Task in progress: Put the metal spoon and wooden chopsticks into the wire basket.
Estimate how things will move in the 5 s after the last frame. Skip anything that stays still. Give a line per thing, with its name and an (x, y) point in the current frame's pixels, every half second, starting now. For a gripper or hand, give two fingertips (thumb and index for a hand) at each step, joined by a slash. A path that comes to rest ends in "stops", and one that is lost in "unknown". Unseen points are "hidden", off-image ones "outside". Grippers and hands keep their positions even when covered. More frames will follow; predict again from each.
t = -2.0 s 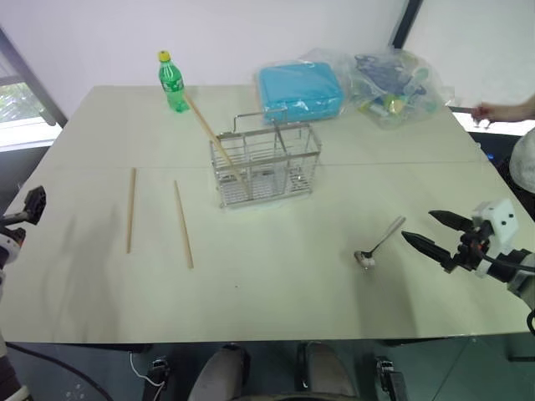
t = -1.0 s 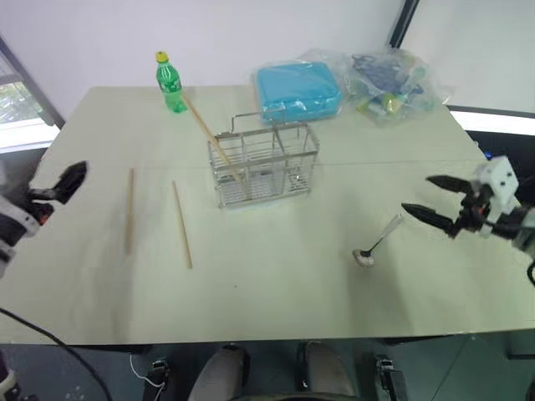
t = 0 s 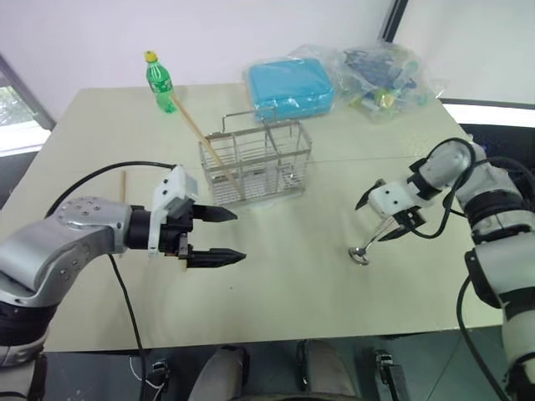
metal spoon: (372, 241) (372, 241) (368, 242) (337, 210) (286, 94) (281, 89) (276, 67) (276, 103) (286, 120) (292, 134) (298, 135)
left gripper: (238, 217)/(247, 256) (239, 211)/(249, 250) (239, 203)/(250, 241) (219, 177)/(234, 213) (207, 156)/(226, 190) (205, 137)/(227, 169) (200, 132)/(223, 164) (188, 130)/(210, 160) (136, 131)/(148, 148) (97, 151)/(102, 159) (98, 181)/(128, 189)
right gripper: (355, 210)/(377, 241) (354, 225)/(379, 255) (359, 248)/(362, 251) (330, 210)/(332, 214) (279, 86)/(279, 90) (277, 75)/(277, 79) (275, 56)/(274, 60) (278, 92)/(277, 100) (296, 111)/(296, 141) (300, 150)/(305, 198) (297, 164)/(300, 213)

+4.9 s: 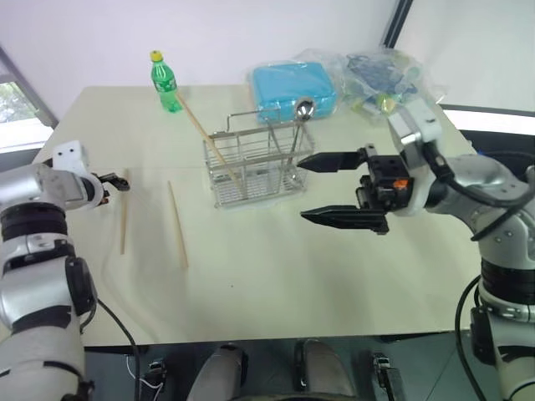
wooden chopstick: (125, 211) (123, 211) (104, 161) (167, 85) (202, 91) (225, 118) (229, 124) stops
wooden chopstick: (179, 224) (179, 224) (179, 224) (179, 224) (180, 224) (180, 223) (181, 223) (179, 224) (181, 224) (180, 222) (98, 116)
left gripper: (94, 178)/(129, 187) (113, 195)/(125, 197) (93, 145)/(98, 147) (146, 32)/(151, 35) (184, 33)/(201, 34) (212, 65)/(245, 65) (127, 65)/(170, 70) (145, 160)/(182, 166) (167, 189)/(184, 190) (170, 192)/(176, 192) (63, 72)/(68, 74)
right gripper: (296, 165)/(300, 214) (301, 162)/(299, 208) (304, 165)/(301, 209) (306, 166)/(301, 206) (309, 160)/(301, 199) (312, 154)/(301, 190) (305, 156)/(294, 194) (298, 172)/(292, 212) (296, 178)/(290, 218) (298, 176)/(292, 216) (303, 173)/(296, 213)
human hand: outside outside outside outside outside outside outside (522, 164)/(528, 173) (484, 151)/(495, 164) (466, 139)/(473, 148) (486, 158)/(492, 172)

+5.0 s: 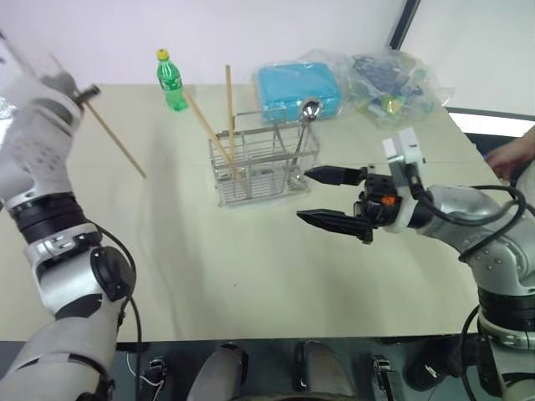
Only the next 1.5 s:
wooden chopstick: (98, 116) (147, 33) (231, 107) (227, 126)
left gripper: (63, 72)/(68, 74) outside (224, 68)/(231, 68) (195, 36)/(237, 43)
right gripper: (303, 173)/(296, 213) (311, 158)/(303, 195) (316, 151)/(303, 188) (315, 150)/(302, 185)
human hand: (486, 158)/(492, 172) (517, 176)/(520, 185) (504, 175)/(507, 189) (500, 174)/(504, 187)

